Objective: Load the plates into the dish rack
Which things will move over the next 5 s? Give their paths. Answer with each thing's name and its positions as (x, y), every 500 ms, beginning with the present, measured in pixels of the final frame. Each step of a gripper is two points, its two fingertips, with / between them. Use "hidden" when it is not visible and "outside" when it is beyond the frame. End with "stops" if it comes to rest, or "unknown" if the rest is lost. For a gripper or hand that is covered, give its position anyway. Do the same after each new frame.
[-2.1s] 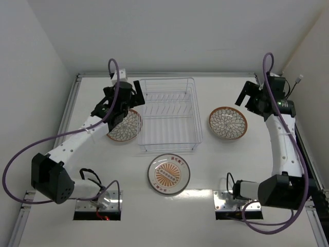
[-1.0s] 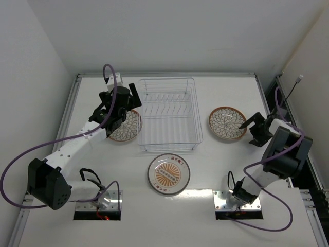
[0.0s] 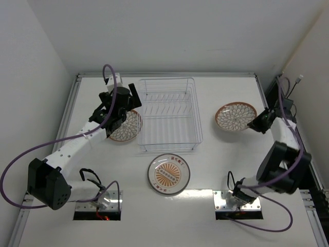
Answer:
brown-rimmed floral plate: (236, 116) (231, 82) (199, 90) (197, 90) (193, 92) (192, 92) (190, 95) (189, 98) stops
robot's right gripper: (249, 124)/(249, 124) (242, 88)/(242, 88) (216, 88)/(216, 88) (208, 85)/(208, 85) (204, 85)/(204, 85) (200, 85)/(200, 85) (196, 87)/(198, 87) (195, 89)/(195, 89) (194, 85)/(194, 85) (194, 86)/(197, 84) (191, 88)/(194, 87)

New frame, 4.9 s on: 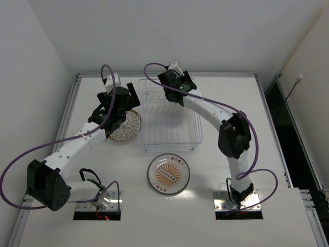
robot's right gripper: (191, 87)/(196, 86) (190, 86)/(192, 85) (189, 87)/(194, 85) (186, 91)/(195, 88) (184, 87)/(195, 84) (195, 108)/(202, 107) (191, 147)/(197, 147) (191, 167)/(196, 168) (185, 174)/(189, 175) (181, 174)/(186, 175) (180, 171)/(180, 171)

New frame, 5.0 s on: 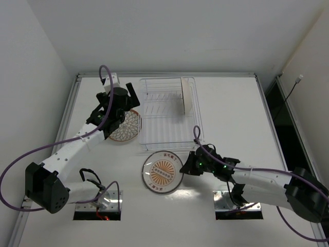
orange sunburst plate: (163, 172) (169, 167) (186, 120) hidden (177, 89) (176, 91) (176, 94) (177, 96) stops
robot's left gripper: (114, 103)/(132, 97) (113, 103)/(132, 96) (113, 102)/(131, 96) (113, 102)/(131, 96) (113, 102)/(131, 96) (113, 102)/(131, 96) (111, 103)/(130, 97) (112, 103)/(130, 97) (112, 103)/(130, 97) (110, 104)/(129, 97) (105, 120)/(123, 117)
robot's right gripper: (180, 171)/(180, 171) (186, 164)/(186, 164) (208, 124)/(208, 124) (180, 94)/(180, 94) (180, 89)/(180, 89) (180, 89)/(180, 89) (178, 89)/(178, 89) (178, 94)/(180, 94) (171, 89)/(184, 88) (182, 105)/(197, 105) (185, 145)/(198, 144)

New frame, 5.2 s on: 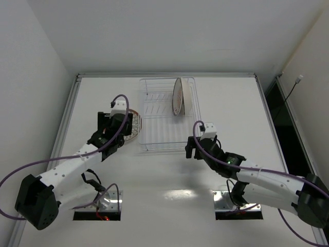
brown-rimmed floral plate: (124, 125) (123, 125) (122, 125) (122, 125) (122, 125) (122, 125) (122, 125) (119, 124) (112, 115) (112, 78) (152, 79)
robot's left gripper: (105, 123)/(123, 124) (111, 124)/(127, 130) (115, 122)/(127, 135) (116, 124)/(126, 138) (116, 128)/(127, 141) (112, 135)/(121, 148) (116, 134)/(124, 145) (122, 134)/(122, 134) (123, 134)/(123, 134) (123, 80)/(123, 80) (154, 77)/(154, 77)
robot's right gripper: (186, 147)/(199, 146) (186, 149)/(201, 147) (187, 148)/(201, 147) (187, 148)/(201, 146) (187, 149)/(201, 147) (185, 150)/(200, 148) (183, 148)/(197, 146) (183, 147)/(197, 145) (183, 147)/(197, 145) (188, 148)/(202, 147) (193, 148)/(207, 148)

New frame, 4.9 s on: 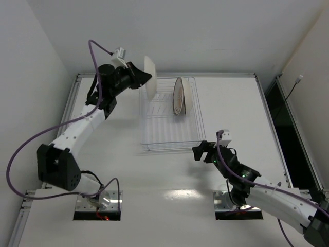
brown-rimmed floral plate: (150, 78) (165, 84) (169, 89) (169, 97) (172, 95) (171, 95) (171, 96) (173, 95) stops
robot's left gripper: (150, 75)/(150, 75) (160, 80)/(160, 80) (165, 85)/(165, 85) (169, 89)/(169, 89) (173, 83)/(173, 83) (171, 87)/(171, 87) (171, 90)/(171, 90) (173, 89)/(173, 89) (176, 88)/(183, 87) (176, 87)/(188, 87) (174, 92)/(187, 94)

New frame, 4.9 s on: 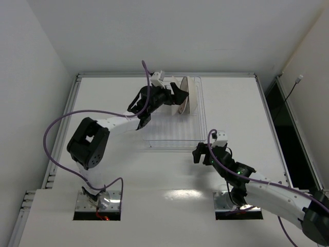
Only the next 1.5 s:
robot's left gripper: (175, 91)/(188, 93) (171, 88)/(185, 92) (157, 77)/(174, 83) (121, 89)/(142, 91)

